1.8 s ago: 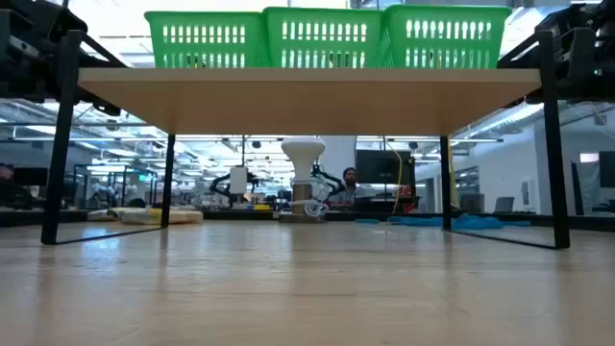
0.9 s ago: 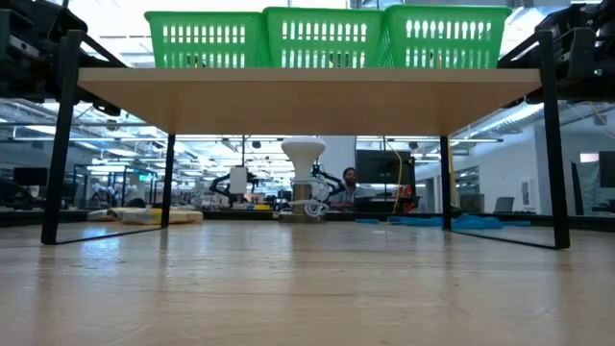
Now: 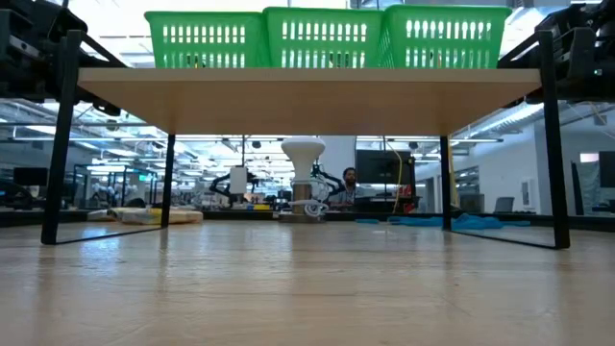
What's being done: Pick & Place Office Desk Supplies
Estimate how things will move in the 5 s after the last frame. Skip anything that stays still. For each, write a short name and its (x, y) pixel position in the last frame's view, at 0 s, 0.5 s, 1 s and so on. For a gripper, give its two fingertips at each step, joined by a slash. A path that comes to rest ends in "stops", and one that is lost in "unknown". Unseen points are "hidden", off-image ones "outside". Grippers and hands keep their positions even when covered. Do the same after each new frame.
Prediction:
robot's right gripper: (465, 99)/(465, 99) (465, 99)/(465, 99) (465, 99)/(465, 99) (465, 99)/(465, 99) (465, 99)/(465, 99) (475, 50)/(475, 50) (475, 37)/(475, 39) (449, 127)/(461, 130) (463, 189)/(474, 189) (468, 211)/(478, 210) (473, 218)/(479, 217)

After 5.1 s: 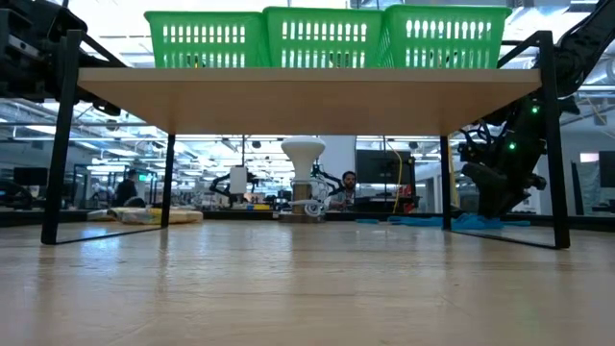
robot's right gripper: (473, 218)/(479, 217) (464, 210)/(464, 210) (443, 175)/(444, 176) (421, 131)/(421, 131) (404, 84)/(404, 84) (404, 32)/(404, 33) (403, 10)/(402, 10) (401, 26)/(399, 30) (402, 31)/(396, 41) (426, 83)/(432, 84) (452, 145)/(460, 143)

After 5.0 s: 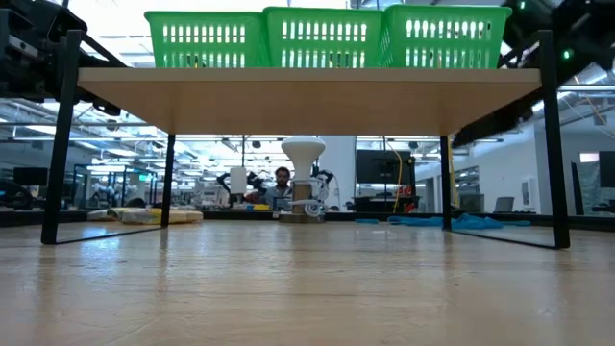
blue plastic packet: (507, 223) (507, 223) (507, 223) (507, 223) (507, 223) (499, 221) (475, 201) (444, 155) hidden hidden (424, 33)
robot's right gripper: (452, 145)/(460, 143) (479, 191)/(493, 189) (480, 210)/(492, 207) (483, 217)/(493, 215) (486, 217)/(487, 217) (477, 214)/(477, 214) (457, 180)/(457, 180) (434, 141)/(434, 141) (410, 91)/(410, 91) (405, 42)/(405, 42) outside

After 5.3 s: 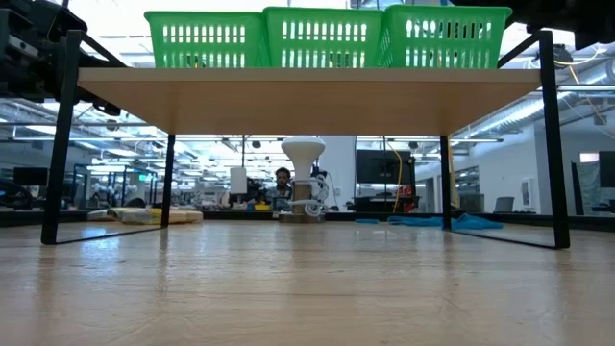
blue plastic packet: (425, 25) (423, 24) (421, 23) (428, 20) (435, 20) (438, 32) (443, 46) (445, 56) stops
robot's right gripper: outside outside outside outside/(424, 5) outside/(425, 8) outside/(434, 10) outside/(445, 2) (477, 5)/(457, 16) (446, 70)/(448, 74) (466, 180)/(469, 176) (465, 204)/(466, 201)

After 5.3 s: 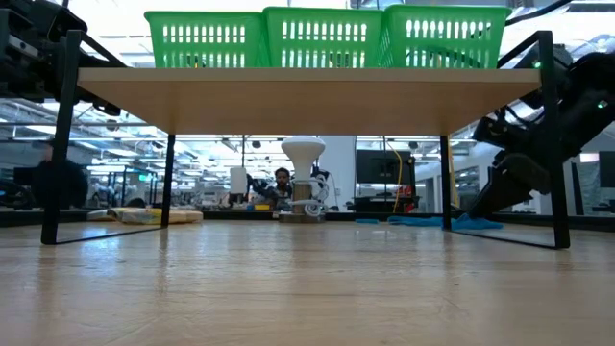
small blue desk item: (475, 221) (476, 223) (477, 226) (470, 209) (460, 185) (438, 146) hidden hidden (423, 54) (406, 25) (407, 27)
robot's right gripper: (463, 214)/(463, 210) (470, 228)/(470, 224) (470, 225)/(470, 225) (461, 202)/(461, 202) (453, 173)/(453, 173) (439, 137)/(439, 137) (431, 95)/(431, 95) (428, 47)/(428, 47) outside outside outside

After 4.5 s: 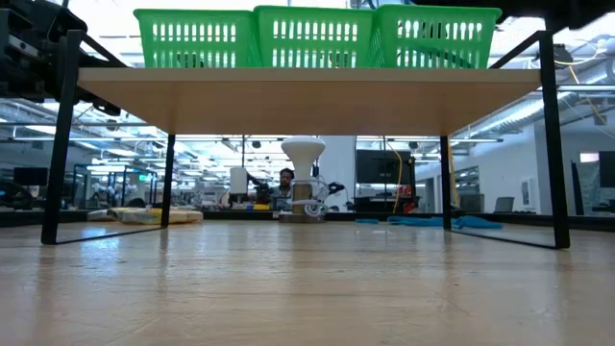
small blue desk item: (406, 25) (407, 27) (413, 46) (416, 60) stops
small blue desk item: (468, 220) (468, 220) (468, 220) (468, 220) (468, 220) (468, 220) (468, 220) (468, 220) (468, 220) (460, 212) (439, 170)
robot's right gripper: outside outside outside (418, 33)/(417, 40) (449, 118)/(457, 119) (448, 170)/(459, 169) (459, 204)/(470, 203) (457, 215)/(464, 214) (460, 215)/(462, 214) (454, 202)/(455, 202) (435, 158)/(435, 158)

